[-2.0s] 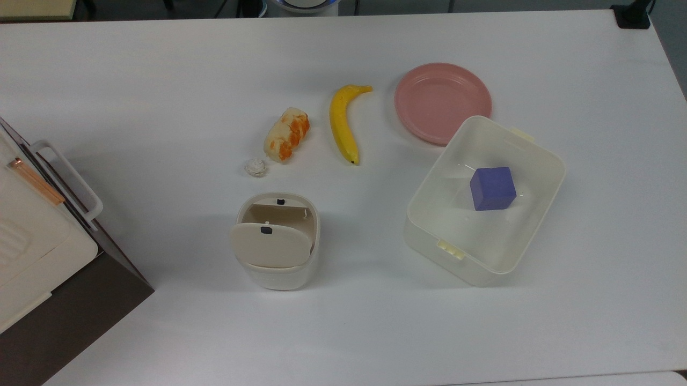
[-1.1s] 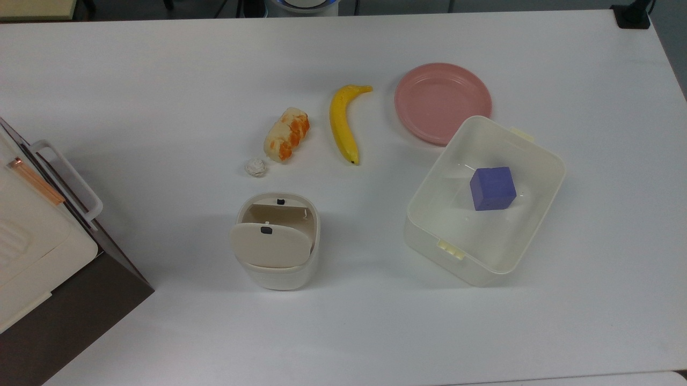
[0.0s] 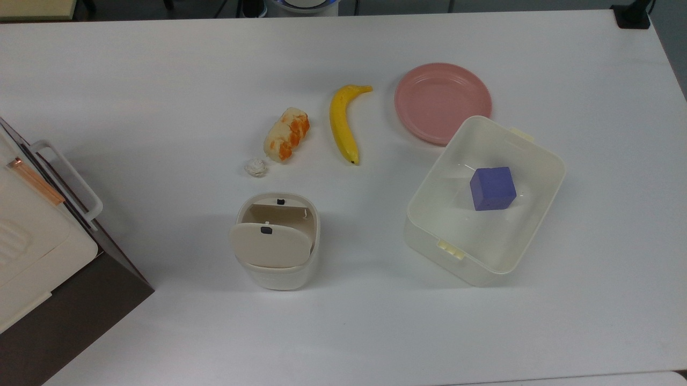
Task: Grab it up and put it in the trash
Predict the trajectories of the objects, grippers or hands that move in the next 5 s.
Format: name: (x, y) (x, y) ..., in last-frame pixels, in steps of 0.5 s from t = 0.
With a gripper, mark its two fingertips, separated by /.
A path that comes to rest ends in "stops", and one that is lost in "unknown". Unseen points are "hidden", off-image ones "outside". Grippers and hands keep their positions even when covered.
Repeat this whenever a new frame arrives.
black robot gripper: outside outside outside (211, 56)/(273, 61) (214, 101)/(272, 105) (216, 126)/(269, 133) (215, 140)/(263, 153) (220, 147)/(264, 164) (229, 156)/(270, 173) (237, 162)/(268, 175) (244, 169)/(258, 176)

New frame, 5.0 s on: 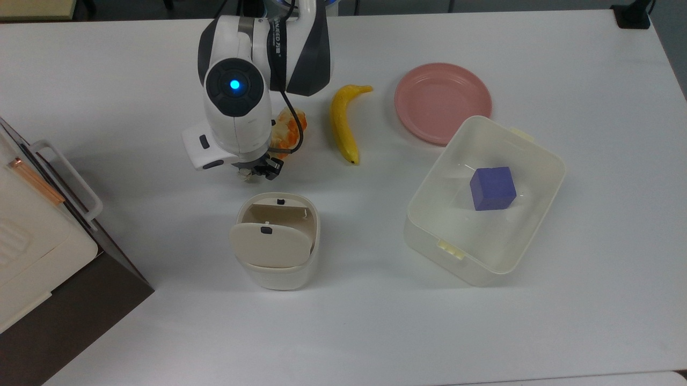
crumpled white paper ball: (250, 174) (248, 167) (258, 200) (277, 219) hidden hidden hidden hidden hidden hidden hidden
black robot gripper: (244, 169)/(258, 176) (243, 162)/(256, 171) (253, 195)/(266, 206) (272, 216)/(286, 225) (243, 216)/(291, 232) (216, 144)/(272, 173) (205, 23)/(273, 41) outside outside outside outside

